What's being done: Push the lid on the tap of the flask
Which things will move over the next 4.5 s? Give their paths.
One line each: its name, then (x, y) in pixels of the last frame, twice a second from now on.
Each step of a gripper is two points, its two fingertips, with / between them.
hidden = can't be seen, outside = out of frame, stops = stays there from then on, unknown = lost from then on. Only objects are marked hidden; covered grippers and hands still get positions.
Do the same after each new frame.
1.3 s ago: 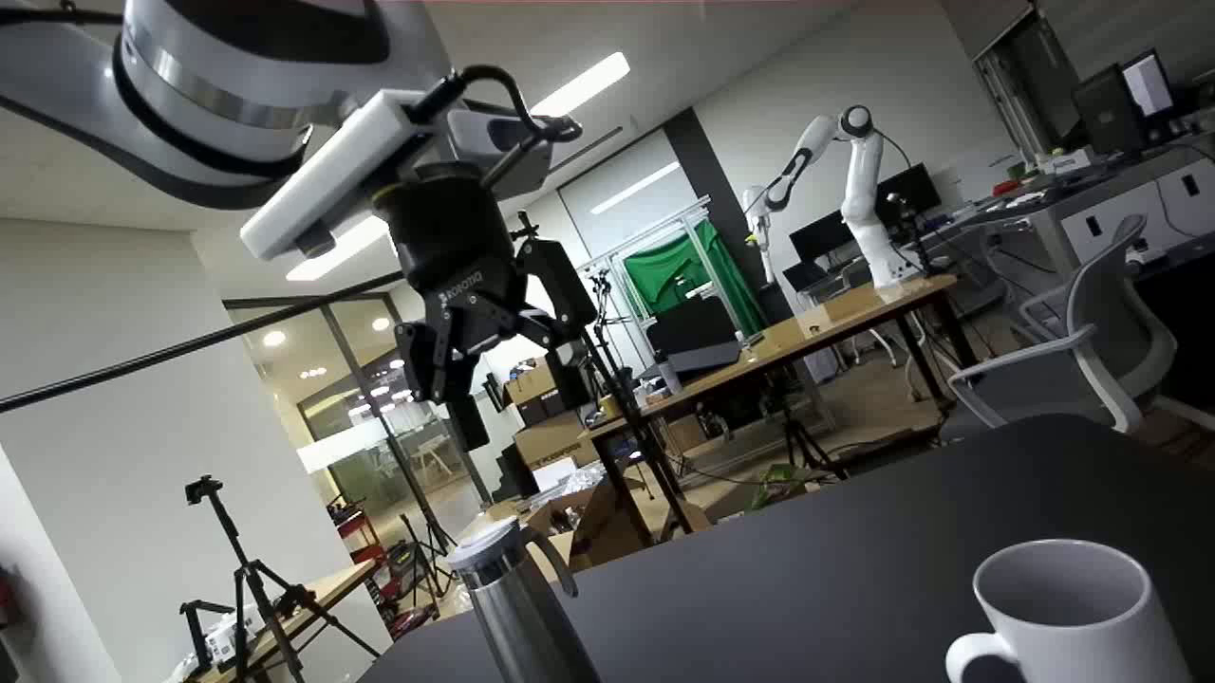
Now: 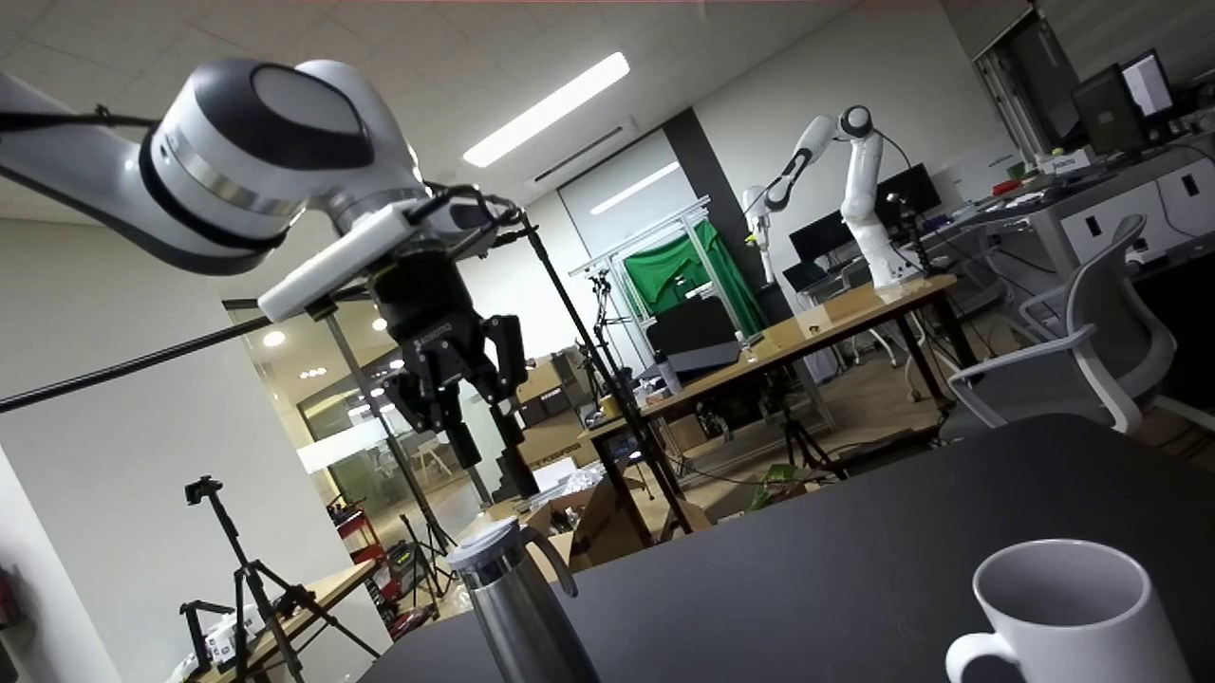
black robot gripper: (473, 465)/(513, 446) (467, 484)/(486, 474) (462, 501)/(469, 497) (460, 521)/(468, 517) (464, 541)/(472, 537) (465, 546)/(473, 542) (464, 546)/(471, 542) (459, 543)/(469, 538) (431, 504)/(475, 481) (418, 476)/(494, 433)

